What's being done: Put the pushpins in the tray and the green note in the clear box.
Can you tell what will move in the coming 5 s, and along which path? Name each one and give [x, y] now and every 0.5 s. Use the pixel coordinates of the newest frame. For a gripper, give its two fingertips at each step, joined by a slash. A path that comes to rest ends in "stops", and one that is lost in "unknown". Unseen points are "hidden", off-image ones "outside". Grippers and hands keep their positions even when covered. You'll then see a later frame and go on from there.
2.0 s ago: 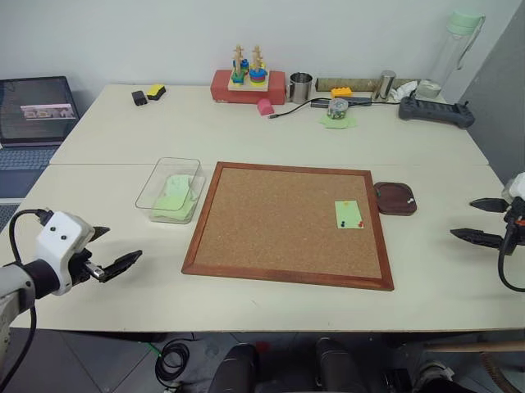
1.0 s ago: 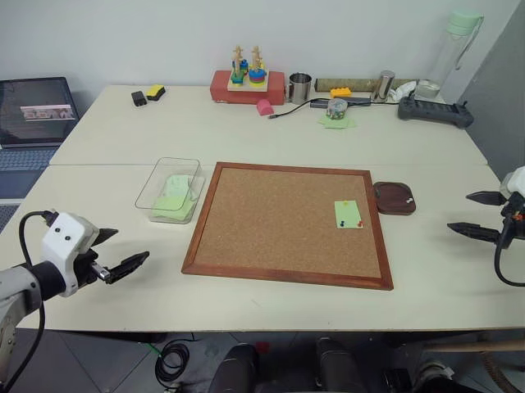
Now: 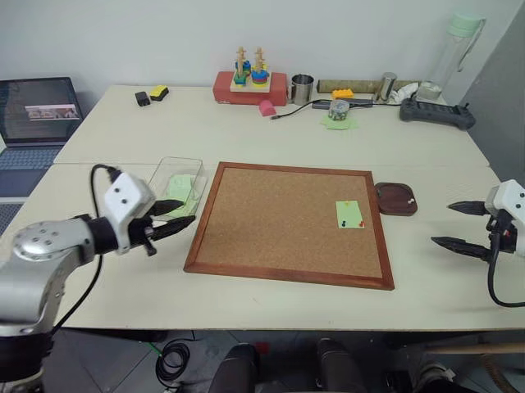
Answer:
left gripper: [184, 203]/[196, 217] [256, 200]/[259, 204] [280, 206]/[281, 209] stops
right gripper: [447, 206]/[431, 238] [403, 195]/[388, 227] [375, 186]/[352, 207] [358, 188]/[333, 203] [350, 194]/[336, 203] [342, 199]/[338, 201] [343, 191]/[340, 193] [374, 185]/[372, 187] [397, 197]/[390, 199] [396, 189]/[371, 194] [381, 199]/[362, 204]

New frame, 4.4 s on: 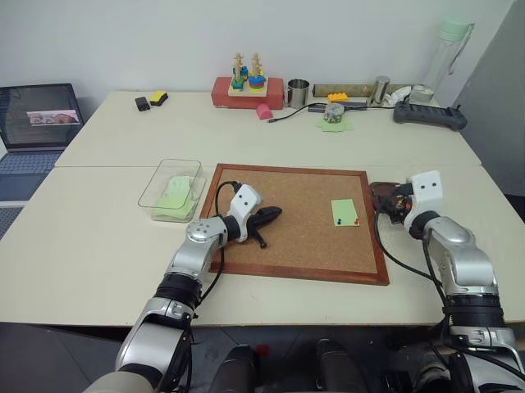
red pushpin: [357, 221] hidden hidden hidden hidden hidden hidden hidden hidden [380, 189] [380, 189]
right gripper: [399, 188]/[373, 192] [384, 197]/[364, 202] [368, 206]/[355, 212] [354, 214]/[349, 219] [355, 207]/[352, 210] [362, 198]/[360, 201] [377, 189]/[371, 192] [392, 180]/[374, 186] [372, 184]/[350, 197] [344, 215]/[330, 226] [340, 217]/[334, 222]

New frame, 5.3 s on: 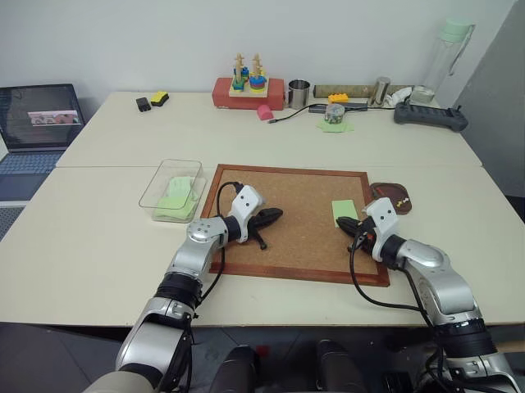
blue pushpin: [340, 222] [330, 208] [320, 195] [312, 194] [308, 200] [324, 185] hidden hidden hidden [394, 193] hidden
green paper note: [345, 213] [335, 194] [325, 176] [314, 172] [310, 179] [306, 182] [297, 178] [291, 174] [286, 171] [252, 158] [190, 148]
left gripper: [281, 210]/[283, 212] [286, 199]/[292, 203] [290, 189]/[300, 194] [301, 177]/[310, 181] [309, 174]/[312, 176] [307, 180]/[310, 182] [299, 176]/[301, 178] [293, 173]/[296, 174] [288, 169]/[290, 171] [254, 156]/[257, 158] [193, 146]/[196, 149]
right gripper: [338, 218]/[336, 220] [329, 205]/[327, 208] [320, 192]/[317, 196] [310, 192]/[308, 196] [307, 198]/[305, 202] [323, 182]/[321, 186] [360, 160]/[358, 164] [383, 156]/[371, 164] [407, 153]/[385, 165] [392, 151]/[371, 172] [341, 156]/[331, 184]

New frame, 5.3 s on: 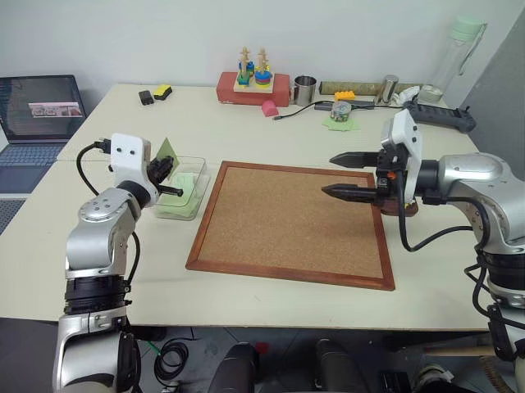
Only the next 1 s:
green paper note: [167, 159] [177, 189] [176, 190]
left gripper: [170, 156]/[173, 159] [150, 146]/[181, 153] [106, 195]/[131, 220]
right gripper: [329, 160]/[322, 189] [329, 165]/[322, 194] [392, 183]/[383, 218]

